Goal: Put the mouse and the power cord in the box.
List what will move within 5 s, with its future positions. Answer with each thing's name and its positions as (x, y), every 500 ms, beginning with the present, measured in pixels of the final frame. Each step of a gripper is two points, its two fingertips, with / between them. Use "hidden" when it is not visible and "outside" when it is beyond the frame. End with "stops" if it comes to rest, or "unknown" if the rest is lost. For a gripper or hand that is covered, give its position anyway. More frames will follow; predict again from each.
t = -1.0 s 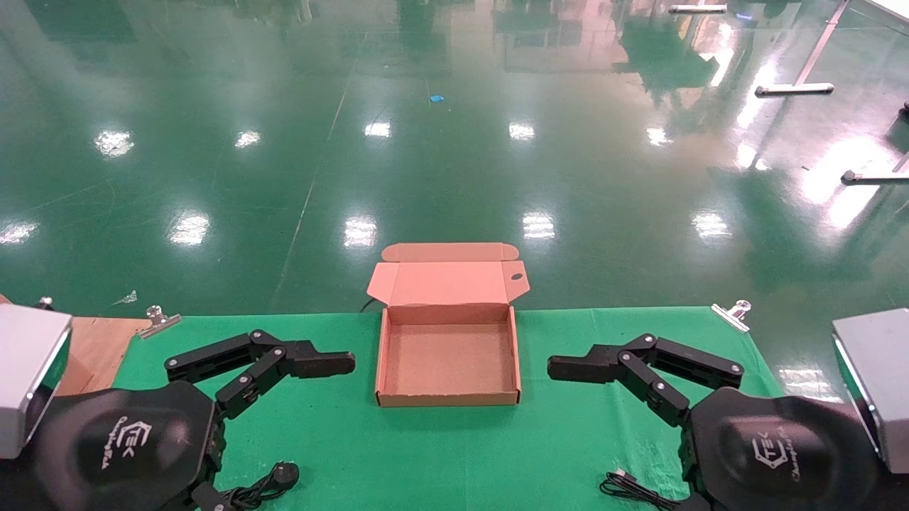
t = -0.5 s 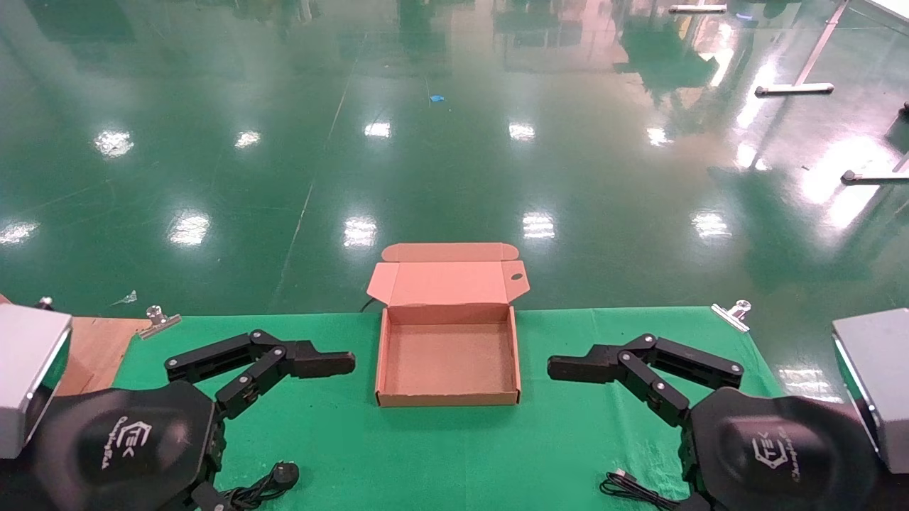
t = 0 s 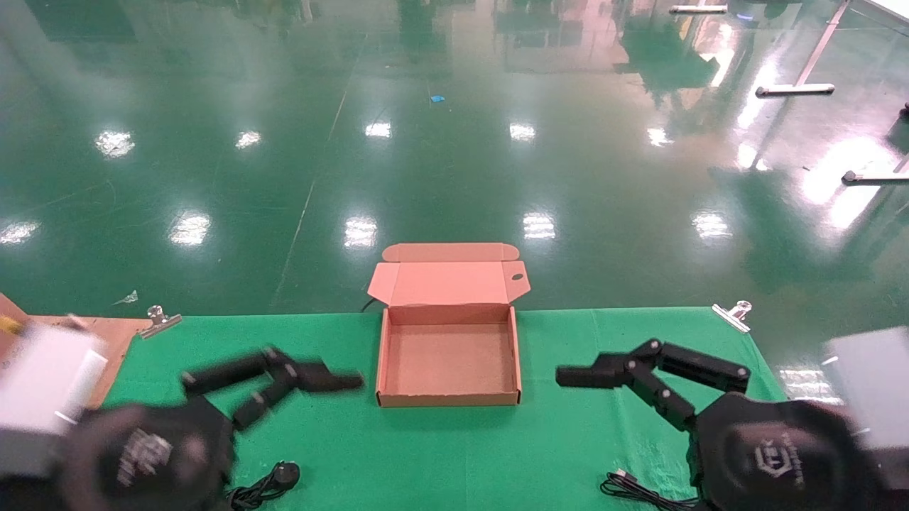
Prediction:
black bundled power cord: (247, 494) (247, 494) (247, 494) (247, 494) (247, 494) (247, 494) (247, 500) (253, 508) (288, 379) (355, 288) (386, 286)
black wired mouse: (739, 497) (739, 497) (739, 497) (739, 497) (739, 497) (739, 497) (739, 498) (739, 500) (623, 388) (528, 298) (523, 322)
robot's left gripper: outside/(351, 417) outside/(273, 458) outside/(228, 470) outside/(238, 479) outside/(240, 480) outside/(237, 485) outside/(238, 501) (242, 505)/(246, 490) (285, 384)/(288, 372) (358, 298)/(363, 287) (398, 301)/(403, 290)
robot's right gripper: outside/(563, 449) outside/(629, 464) outside/(640, 466) outside/(632, 480) outside/(636, 484) outside/(635, 489) outside/(636, 503) (635, 494)/(631, 484) (594, 371)/(592, 366) (530, 287)/(529, 282) (506, 280)/(504, 275)

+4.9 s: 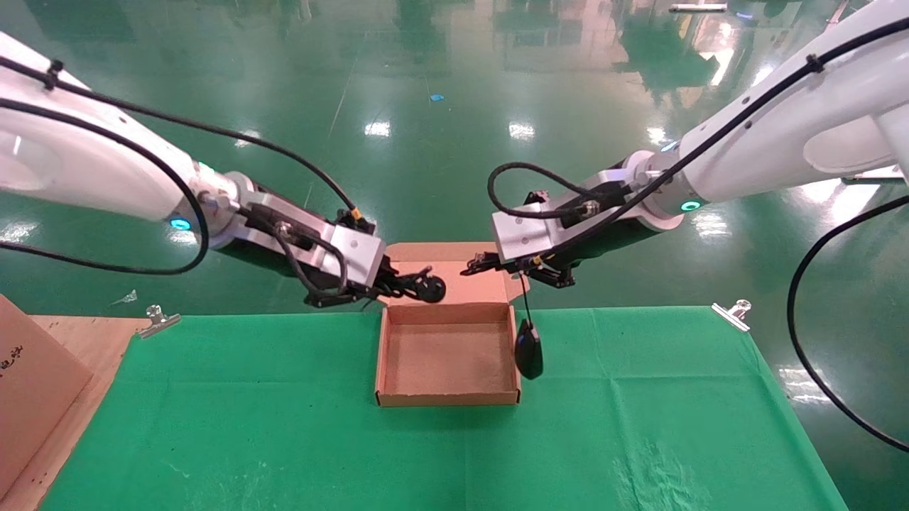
black bundled power cord: (379, 288) (415, 280) (428, 336) (429, 343) (432, 349) (428, 347) stops
black wired mouse: (525, 326) (514, 302) (538, 338) (548, 351) (507, 314) (484, 335) (462, 356) stops
robot's left gripper: (388, 299)/(393, 288) (419, 280)/(422, 270) (430, 324)/(432, 315) (432, 337)/(435, 325) (405, 328)/(407, 300) (359, 338)/(357, 290) (355, 342)/(353, 288) (358, 341)/(354, 287) (377, 340)/(365, 282) (385, 342)/(366, 277) (376, 371)/(357, 292)
robot's right gripper: (507, 281)/(506, 276) (512, 280)/(510, 276) (531, 302)/(529, 298) (528, 308)/(527, 303) (492, 295)/(491, 290) (451, 299)/(449, 294) (445, 315)/(444, 310) (448, 319)/(445, 304) (440, 367)/(440, 327) (437, 405)/(449, 343) (461, 428)/(479, 352)

